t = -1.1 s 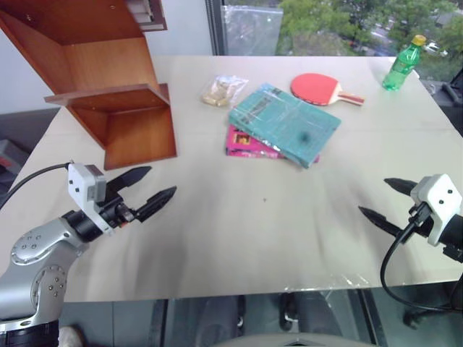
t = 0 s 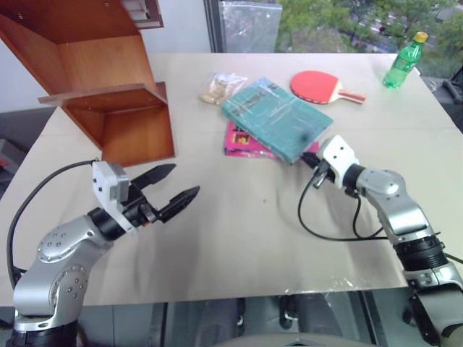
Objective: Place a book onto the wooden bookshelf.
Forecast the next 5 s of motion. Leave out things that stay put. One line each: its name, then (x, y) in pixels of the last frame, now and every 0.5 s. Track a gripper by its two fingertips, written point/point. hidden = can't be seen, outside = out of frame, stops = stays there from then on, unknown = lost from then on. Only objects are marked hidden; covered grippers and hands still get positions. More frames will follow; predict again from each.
teal book: (277, 119) (270, 118) (263, 117) (258, 118) (258, 118) (250, 118) (245, 118) (247, 119) (260, 126) (271, 131) (275, 131)
left gripper: (176, 165)/(200, 187) (178, 167)/(202, 187) (180, 166)/(206, 187) (175, 171)/(203, 191) (178, 170)/(206, 189) (175, 172)/(203, 191) (177, 169)/(205, 188) (182, 167)/(209, 184) (181, 173)/(209, 190) (196, 167)/(218, 183) (233, 159)/(236, 168)
right gripper: (291, 150)/(311, 137) (286, 147)/(305, 131) (275, 109)/(284, 102) (265, 109)/(273, 103) (288, 105)/(294, 100) (287, 111)/(290, 107) (268, 113)/(273, 108) (249, 120)/(255, 113) (246, 141)/(252, 136) (265, 125)/(272, 118) (295, 188)/(313, 160)

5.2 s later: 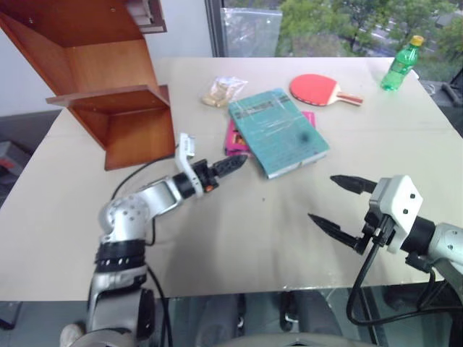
teal book: (277, 131) (277, 128) (272, 131) (245, 90) (185, 35) (95, 75) (95, 80) (104, 79) (111, 78) (101, 80) (99, 81)
left gripper: (247, 156)/(243, 162) (269, 143)/(262, 153) (266, 147)/(260, 156) (217, 103)/(217, 113) (138, 37)/(144, 52) (83, 67)/(87, 84) (66, 76)/(86, 112) (153, 116)/(160, 138) (203, 96)/(221, 108) (179, 73)/(211, 83) (205, 126)/(229, 139)
right gripper: (307, 213)/(330, 177) (316, 207)/(345, 176) (313, 204)/(345, 173) (313, 190)/(342, 158) (312, 172)/(336, 139) (295, 155)/(318, 119) (294, 144)/(318, 102) (297, 145)/(320, 102) (304, 150)/(330, 108) (310, 151)/(339, 109) (318, 179)/(343, 148)

